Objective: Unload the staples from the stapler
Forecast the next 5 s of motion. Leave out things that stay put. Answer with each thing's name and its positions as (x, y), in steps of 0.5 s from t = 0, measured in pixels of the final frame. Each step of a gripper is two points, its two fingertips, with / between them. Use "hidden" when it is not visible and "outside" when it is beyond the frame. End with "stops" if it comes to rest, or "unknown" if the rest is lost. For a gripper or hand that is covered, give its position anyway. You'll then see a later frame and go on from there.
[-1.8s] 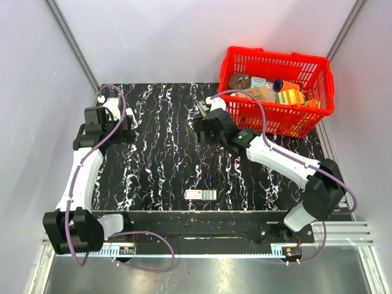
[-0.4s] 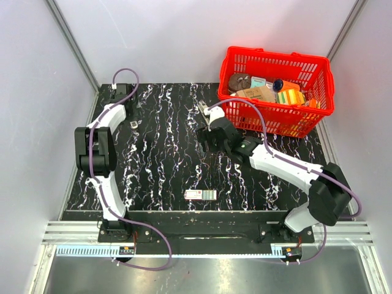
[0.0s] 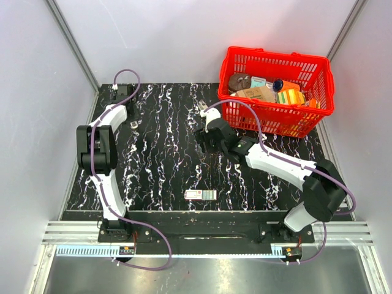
white stapler: (131, 118) (131, 118) (132, 126) (137, 134) (142, 142) (146, 149) (146, 149) (146, 149) (146, 149) (147, 149) (144, 147)
left gripper: (129, 121)/(138, 118) (129, 121)/(137, 119) (128, 128)/(136, 126) (127, 132)/(130, 124) (126, 135)/(124, 119) (123, 142)/(117, 119) (118, 150)/(113, 126) (117, 153)/(111, 130) (118, 154)/(112, 132) (122, 158)/(117, 135) (130, 161)/(126, 139)
right gripper: (202, 152)/(195, 132) (202, 151)/(195, 132) (202, 152)/(195, 133) (188, 149)/(181, 130) (170, 144)/(164, 125) (149, 143)/(141, 124) (150, 147)/(139, 137) (151, 150)/(139, 145) (152, 152)/(141, 148) (152, 154)/(143, 151) (149, 150)/(145, 142)

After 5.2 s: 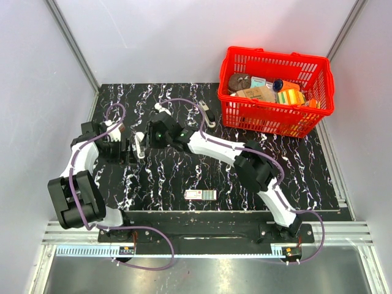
white stapler: (140, 145) (141, 147) (136, 137) (136, 139) (135, 139) (135, 140) (134, 140) (135, 144) (139, 147) (143, 149) (146, 155)
left gripper: (135, 163)/(131, 140) (136, 162)/(131, 140) (136, 162)/(133, 142) (135, 161)/(132, 144) (134, 162)/(131, 146) (135, 163)/(131, 147) (134, 161)/(130, 146) (131, 163)/(130, 150) (136, 157)/(134, 148) (143, 161)/(141, 152) (147, 165)/(145, 156)
right gripper: (146, 146)/(146, 134) (148, 146)/(147, 139) (141, 139)/(142, 133) (141, 141)/(143, 136) (142, 141)/(143, 136) (142, 142)/(143, 137) (141, 142)/(143, 137) (145, 151)/(146, 145) (152, 159)/(152, 149) (155, 159)/(154, 150) (156, 160)/(155, 152)

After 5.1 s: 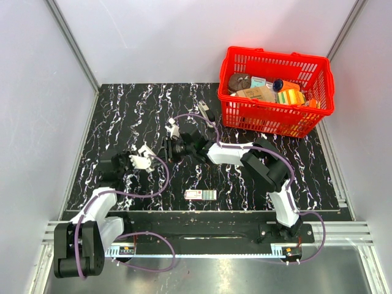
white stapler: (146, 156) (146, 151) (144, 145) (143, 141) (144, 141) (146, 146) (147, 151) (148, 151) (147, 147) (143, 141) (140, 141)
left gripper: (148, 167)/(146, 157) (148, 163)/(145, 154) (147, 168)/(144, 153) (145, 168)/(145, 154) (140, 159)/(140, 149) (139, 156)/(138, 147) (142, 158)/(140, 150) (144, 160)/(142, 152) (145, 162)/(144, 152) (133, 153)/(126, 136) (127, 145)/(111, 125)
right gripper: (157, 160)/(155, 153) (154, 159)/(153, 150) (151, 155)/(151, 149) (148, 151)/(149, 145) (146, 154)/(148, 148) (150, 163)/(151, 154) (153, 168)/(153, 158) (153, 167)/(153, 157) (153, 162)/(152, 150) (149, 154)/(148, 138) (146, 154)/(143, 137)

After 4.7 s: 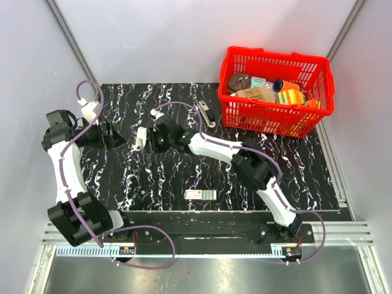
white stapler: (141, 139) (139, 143) (142, 148) (145, 150) (147, 150) (147, 149) (148, 147) (151, 150) (148, 148) (133, 137) (156, 142)
left gripper: (125, 143)/(111, 123) (129, 147)/(112, 127) (129, 150)/(113, 130) (135, 153)/(126, 132) (136, 152)/(137, 132) (133, 150)/(137, 133) (135, 151)/(140, 137) (139, 157)/(142, 143) (139, 157)/(137, 143) (125, 145)/(129, 133) (151, 146)/(157, 137)
right gripper: (147, 151)/(146, 134) (145, 156)/(140, 139) (150, 156)/(144, 140) (182, 135)/(173, 119) (203, 125)/(193, 109) (198, 128)/(193, 110) (196, 128)/(194, 107) (196, 129)/(195, 108) (196, 130)/(195, 108) stops

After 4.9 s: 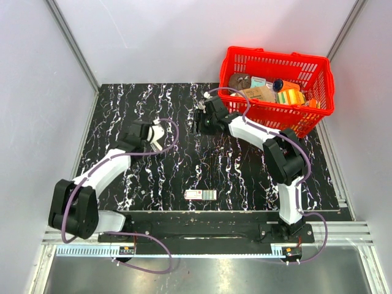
white stapler: (155, 142) (163, 140) (155, 144) (149, 146) (149, 146) (149, 146) (149, 146) (149, 146) (136, 156) (134, 157) (132, 158)
left gripper: (149, 146)/(156, 137) (158, 148)/(165, 139) (155, 147)/(163, 137) (151, 146)/(159, 135) (151, 145)/(159, 132) (154, 144)/(162, 130) (156, 138)/(166, 124) (157, 145)/(166, 132) (144, 156)/(152, 144) (141, 149)/(151, 138) (139, 142)/(150, 131)
right gripper: (195, 132)/(196, 111) (198, 133)/(197, 111) (197, 131)/(197, 109) (194, 127)/(191, 107) (190, 123)/(182, 107) (192, 121)/(181, 107) (198, 122)/(186, 110) (202, 131)/(194, 122) (199, 140)/(186, 136) (197, 131)/(183, 126) (196, 121)/(182, 115)

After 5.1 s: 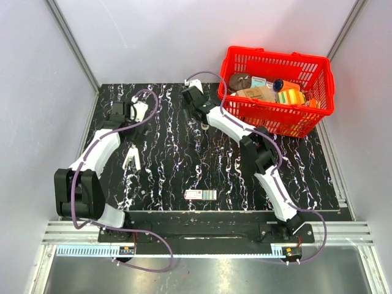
beige and black stapler: (203, 116) (202, 116) (198, 119) (197, 122) (198, 122) (193, 128) (185, 132) (181, 130) (178, 129) stops
left gripper: (135, 140)/(147, 130) (129, 144)/(139, 129) (127, 156)/(135, 143) (126, 163)/(135, 148) (126, 163)/(135, 148) (144, 156)/(153, 137) (160, 147)/(166, 126) (170, 148)/(170, 127) (176, 149)/(172, 128) (174, 148)/(171, 133) (171, 149)/(170, 137)
right gripper: (200, 121)/(187, 115) (205, 121)/(195, 119) (202, 125)/(193, 124) (201, 130)/(191, 129) (201, 127)/(193, 127) (198, 132)/(190, 131) (189, 139)/(185, 129) (185, 138)/(184, 129) (181, 138)/(181, 129) (178, 141)/(178, 133) (178, 145)/(178, 138)

